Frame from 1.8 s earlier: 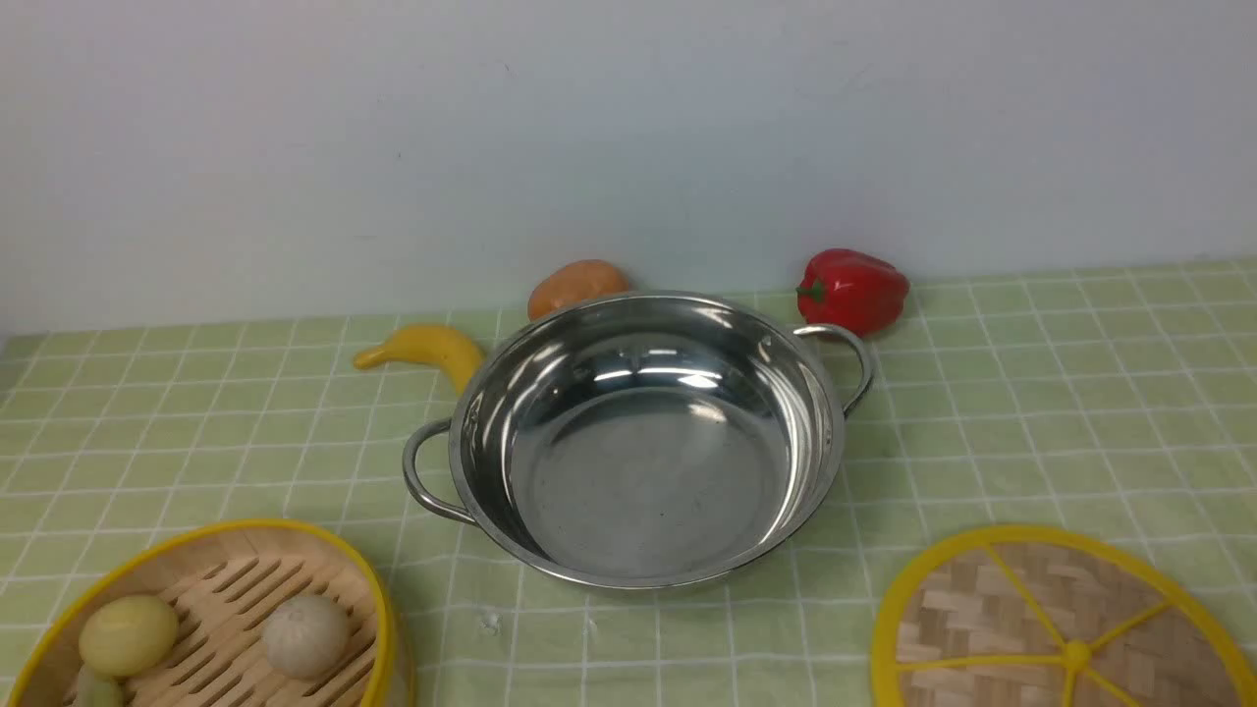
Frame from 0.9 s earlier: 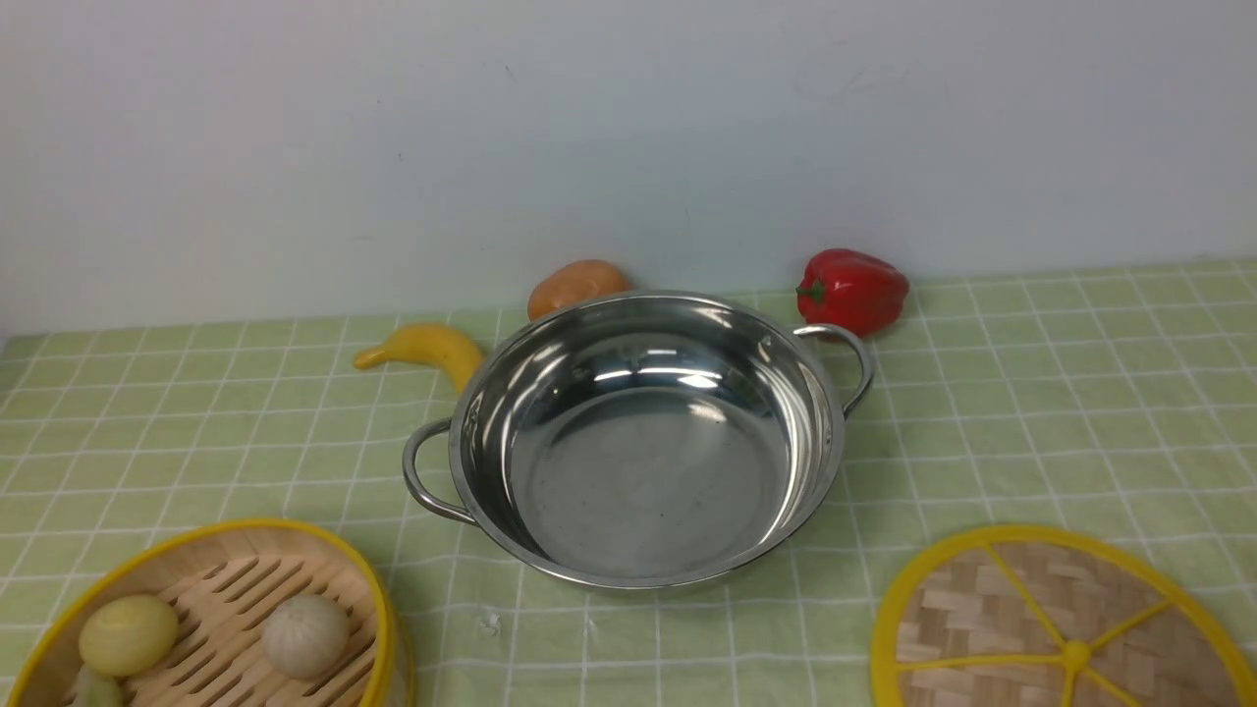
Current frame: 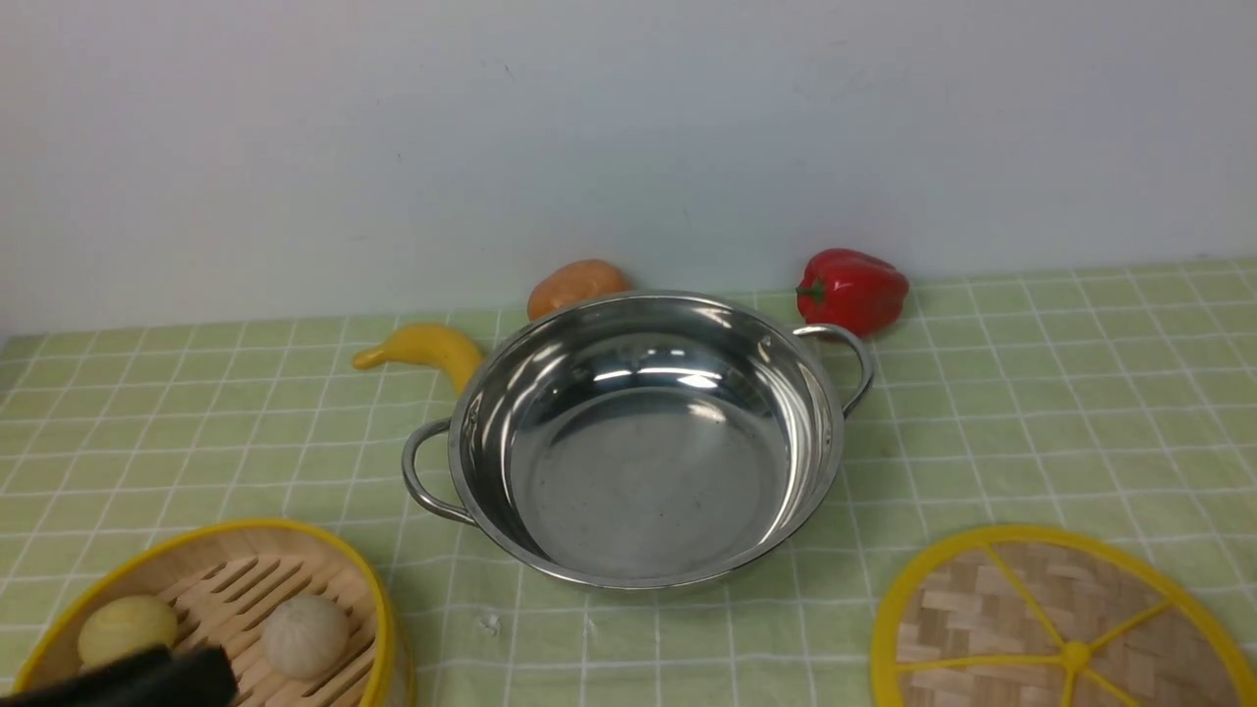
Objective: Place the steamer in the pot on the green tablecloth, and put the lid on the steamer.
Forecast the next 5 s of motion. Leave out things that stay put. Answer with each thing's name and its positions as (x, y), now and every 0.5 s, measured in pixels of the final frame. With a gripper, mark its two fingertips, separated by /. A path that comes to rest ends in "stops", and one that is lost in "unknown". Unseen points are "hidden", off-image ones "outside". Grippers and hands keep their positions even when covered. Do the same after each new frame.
bamboo steamer with buns: (208, 662) (208, 662) (208, 662) (208, 662) (185, 489) (499, 289) (581, 366) (646, 435) (649, 444) stops
robot's left gripper: (153, 650)/(199, 646) outside outside outside (289, 610)/(293, 616) (508, 430)/(508, 437) (644, 515)/(644, 523) (658, 566)/(658, 573) (666, 537)/(669, 581) (616, 393)/(644, 488) (534, 258)/(534, 258)

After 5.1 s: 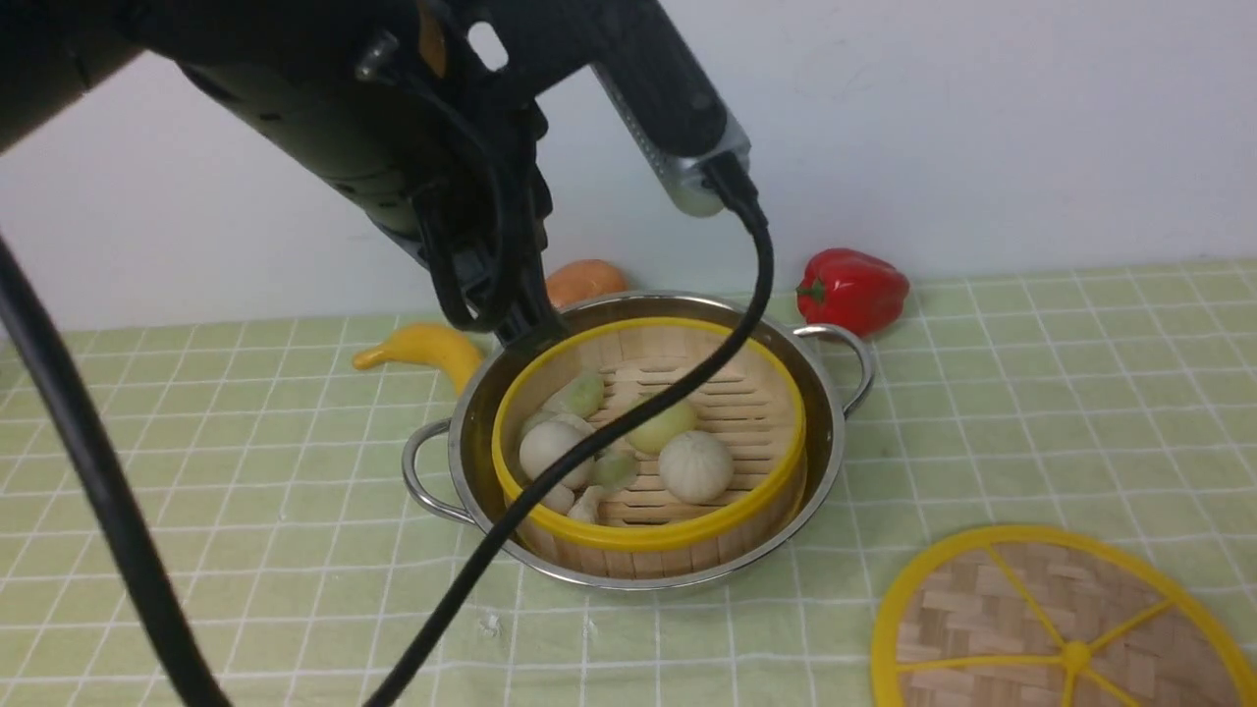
robot's left gripper: (524, 243)/(525, 244) (500, 165)/(504, 169) (28, 449)/(39, 451) (21, 703)/(41, 703) outside outside outside outside stops
robot's right gripper: outside outside outside outside outside outside outside outside outside outside (1242, 682)/outside

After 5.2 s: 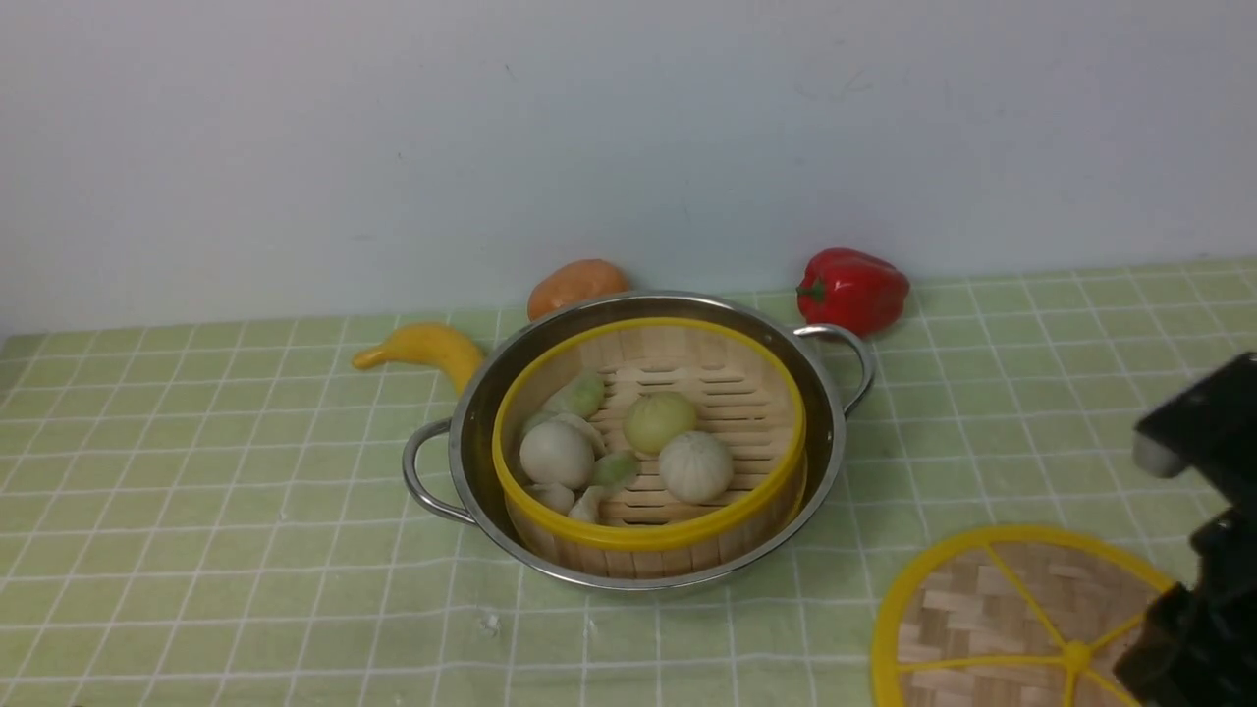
yellow-rimmed woven lid: (1070, 664) (1070, 664) (1070, 664) (1070, 664) (1070, 664) (1070, 664) (1070, 668) (1065, 513) (788, 343) (653, 363) (657, 356)
robot's right gripper: (1151, 678)/(1184, 654) (1074, 649)/(1112, 631) (1062, 644)/(1101, 628) (1063, 655)/(1103, 641) (1066, 650)/(1106, 636) (1059, 668)/(1099, 655) (1075, 677)/(1100, 668) (1084, 488)/(1112, 479) (795, 291)/(812, 280) (683, 339)/(697, 325) (672, 326)/(686, 311)

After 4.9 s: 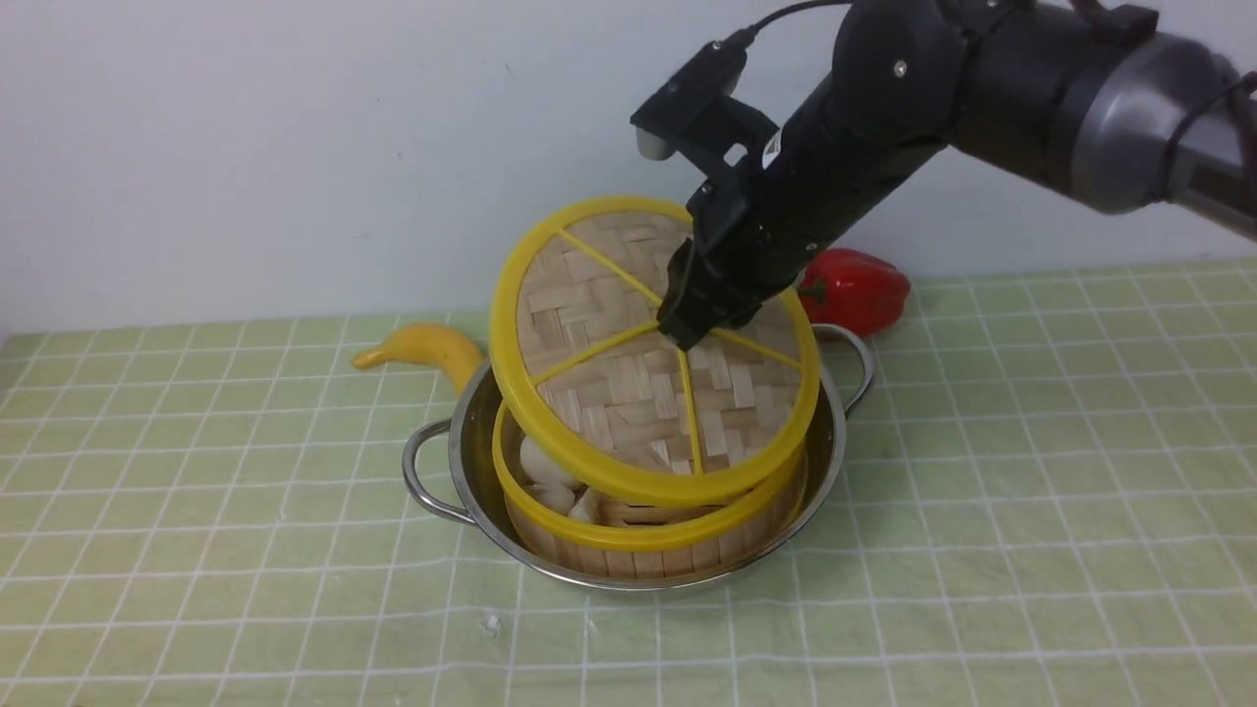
yellow-rimmed woven lid: (656, 352) (660, 375) (654, 418) (640, 418) (658, 406) (650, 422) stops
robot's right gripper: (675, 321)/(689, 306) (672, 339)/(686, 324) (647, 377)/(660, 363) (621, 375)/(632, 360) (658, 360)/(670, 346) (641, 378)/(652, 364) (640, 368)/(652, 354) (636, 373)/(648, 360) stops

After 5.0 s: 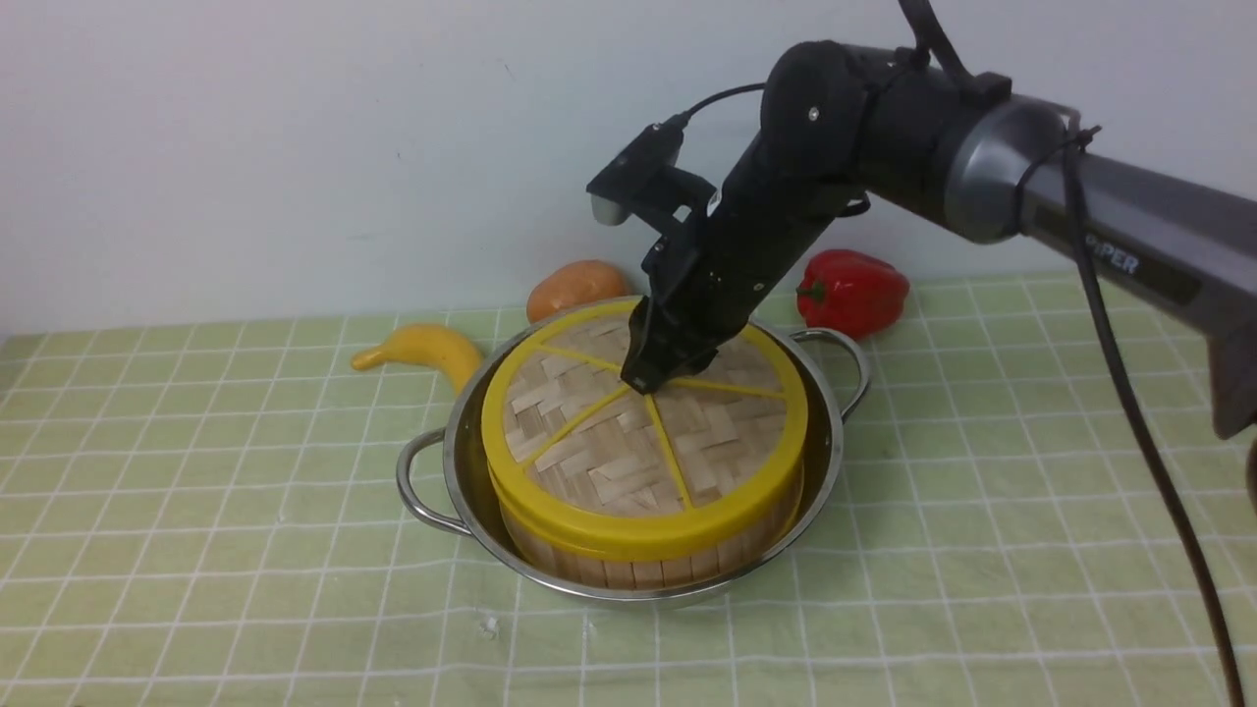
robot's right gripper: (634, 380)/(646, 367) (634, 375)/(645, 361) (629, 384)/(641, 370) (618, 342)/(655, 304) (585, 105)/(585, 105) (634, 140)/(636, 138) (1129, 333)/(1139, 327) outside outside outside outside

